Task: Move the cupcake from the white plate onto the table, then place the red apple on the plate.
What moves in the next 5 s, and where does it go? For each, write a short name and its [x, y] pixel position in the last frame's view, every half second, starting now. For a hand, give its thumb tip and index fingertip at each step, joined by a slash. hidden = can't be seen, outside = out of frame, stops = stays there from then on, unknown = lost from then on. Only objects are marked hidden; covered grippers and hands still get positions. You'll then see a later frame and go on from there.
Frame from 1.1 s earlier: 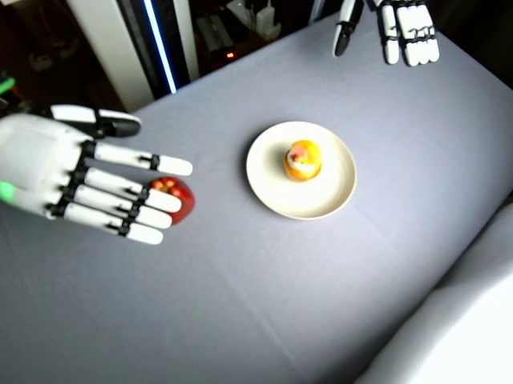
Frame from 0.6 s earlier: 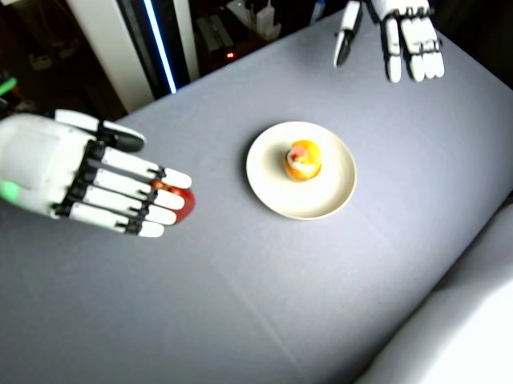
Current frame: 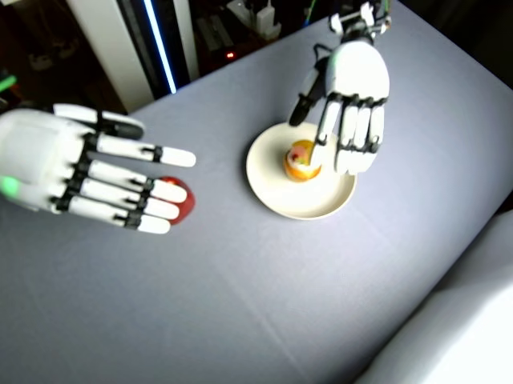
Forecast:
orange frosted cupcake: [303, 161] [303, 161] [312, 149] [362, 101] [367, 92] [364, 94] [365, 100] stops
red apple: [171, 200] [171, 200] [171, 200] [171, 200] [171, 200] [168, 197] [163, 191] hidden hidden [301, 162] [301, 162]
left robot hand: [141, 131]/[192, 160] [141, 132]/[192, 160] [140, 135]/[191, 166] [141, 139]/[192, 167] [145, 146]/[202, 173] [148, 159]/[207, 185] [148, 175]/[194, 201] [255, 134]/[282, 133] [295, 141]/[330, 135] [276, 121]/[338, 100] [198, 86]/[256, 62]
right robot hand: [293, 123]/[314, 165] [291, 145]/[301, 184] [301, 138]/[309, 170] [348, 91]/[365, 117] [353, 86]/[372, 110] [346, 85]/[370, 110] [337, 81]/[378, 110] [338, 62]/[398, 63] [335, 60]/[398, 59] [334, 52]/[395, 45] [333, 29]/[379, 16]

